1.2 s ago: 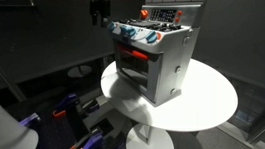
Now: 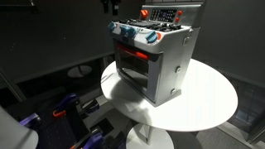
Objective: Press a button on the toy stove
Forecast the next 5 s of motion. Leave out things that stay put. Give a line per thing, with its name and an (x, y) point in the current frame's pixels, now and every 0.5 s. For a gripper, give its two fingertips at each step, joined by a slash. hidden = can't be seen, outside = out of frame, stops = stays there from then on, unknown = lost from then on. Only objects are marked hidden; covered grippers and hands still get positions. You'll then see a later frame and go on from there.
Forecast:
gripper: (106, 13)/(116, 15) (125, 8)/(134, 10) (144, 3)/(152, 5) (160, 5)/(167, 6) (170, 9)/(177, 10) (175, 12)/(182, 13) (176, 12)/(183, 15) (175, 12)/(182, 15) (171, 11)/(178, 13) (163, 8)/(170, 10) (151, 3)/(157, 4)

